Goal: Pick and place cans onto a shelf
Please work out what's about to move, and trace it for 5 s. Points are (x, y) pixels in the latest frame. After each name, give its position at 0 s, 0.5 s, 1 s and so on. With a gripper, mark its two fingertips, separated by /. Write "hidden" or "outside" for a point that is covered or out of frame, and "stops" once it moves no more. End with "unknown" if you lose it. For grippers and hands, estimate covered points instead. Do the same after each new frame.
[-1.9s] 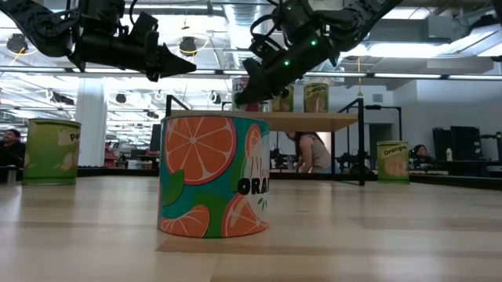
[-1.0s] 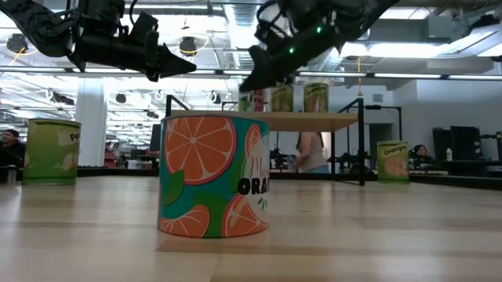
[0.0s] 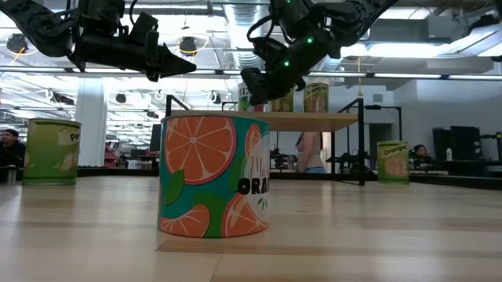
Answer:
robot's left gripper: (195, 68)/(195, 68) (195, 68)/(195, 68) (195, 68)/(195, 68) (195, 68)/(195, 68) (195, 68)/(195, 68) (195, 69)/(195, 69) (195, 69)/(195, 69) (196, 69)/(196, 69) (195, 48)/(195, 48) (180, 41)/(180, 41) (191, 83)/(186, 81)
robot's right gripper: (251, 102)/(252, 102) (252, 103)/(252, 103) (252, 103)/(253, 103) (260, 106)/(260, 106) (258, 104)/(258, 104) (250, 93)/(250, 93) (232, 78)/(232, 78) (256, 71)/(256, 71) (268, 75)/(268, 75) (286, 66)/(286, 66) (284, 66)/(284, 66)

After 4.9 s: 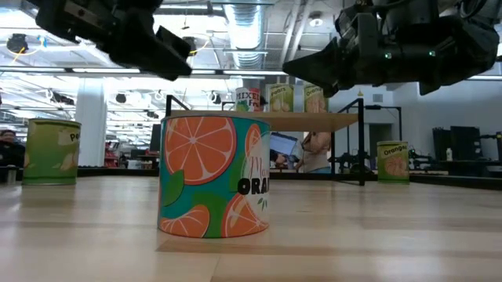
robot's left gripper: (188, 72)/(187, 72) (195, 94)/(165, 91) (166, 40)/(115, 30) (152, 25)/(94, 8) (158, 13)/outside outside (191, 27)/(146, 7) (187, 45)/(143, 31) (191, 95)/(142, 96) (185, 142)/(147, 150) (186, 141)/(167, 146)

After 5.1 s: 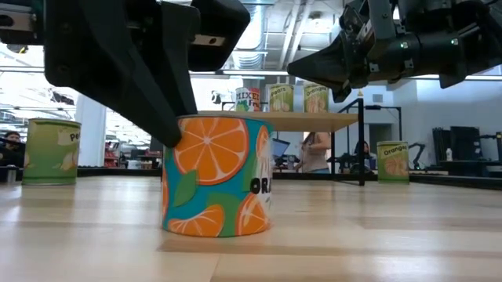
teal mandarin orange can: (217, 175) (217, 81) (208, 36) (213, 60) (213, 95) (213, 102) stops
robot's left gripper: (180, 142)/(172, 144) (188, 56)/(188, 56) (199, 11)/(199, 11) (219, 47)/(219, 47) (218, 92)/(218, 92) (219, 94)/(219, 94) (217, 95)/(217, 95) (217, 96)/(217, 96) stops
robot's right gripper: (288, 69)/(288, 70) (288, 68)/(288, 69) (289, 67)/(289, 68) (282, 73)/(282, 74) (271, 79)/(271, 79) stops

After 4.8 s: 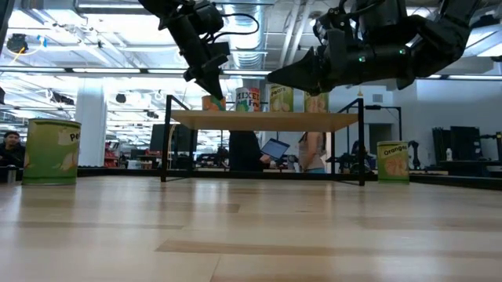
robot's left gripper: (219, 99)/(219, 99) (218, 98)/(221, 98) (222, 75)/(225, 75) (224, 58)/(225, 58) (207, 55)/(207, 55) (187, 36)/(187, 36) (184, 37)/(184, 37) (184, 40)/(184, 40) (183, 42)/(183, 42) (183, 46)/(183, 46) (183, 47)/(183, 47)
robot's right gripper: (268, 77)/(269, 77) (268, 77)/(269, 77) (268, 77)/(269, 77) (268, 74)/(268, 75) (268, 70)/(268, 71) (329, 93)/(329, 93) (403, 112)/(404, 112) (414, 115)/(421, 116) (408, 120)/(418, 122) (422, 129)/(427, 129) (400, 127)/(404, 123)

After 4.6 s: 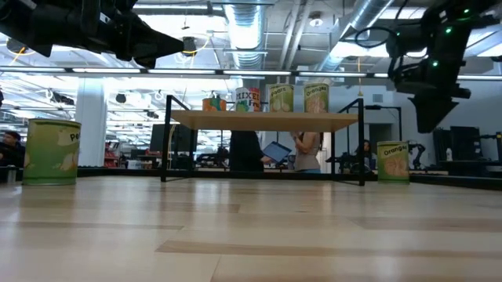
green oranges can: (393, 162) (393, 162) (393, 162) (393, 162) (395, 162) (397, 152) (401, 123) (387, 84) (344, 49) (322, 91) (320, 93)
robot's right gripper: (419, 133)/(426, 132) (401, 126)/(401, 122) (391, 130)/(392, 124) (395, 149)/(396, 143) (394, 149)/(395, 146) (391, 133)/(391, 133) (407, 102)/(407, 102) (405, 60)/(405, 60) (349, 6)/(349, 6) (325, 70)/(325, 70) (324, 74)/(323, 74)

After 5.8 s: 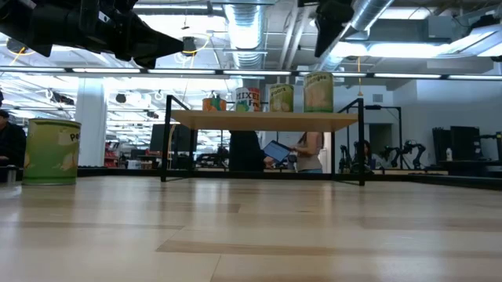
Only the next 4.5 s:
robot's right gripper: (317, 57)/(316, 57) (316, 39)/(316, 39) (308, 63)/(308, 63) (310, 96)/(310, 96) (319, 96)/(320, 96) (350, 83)/(350, 83) (344, 90)/(344, 90) (339, 91)/(339, 91) (333, 84)/(334, 84) (336, 74)/(336, 74)

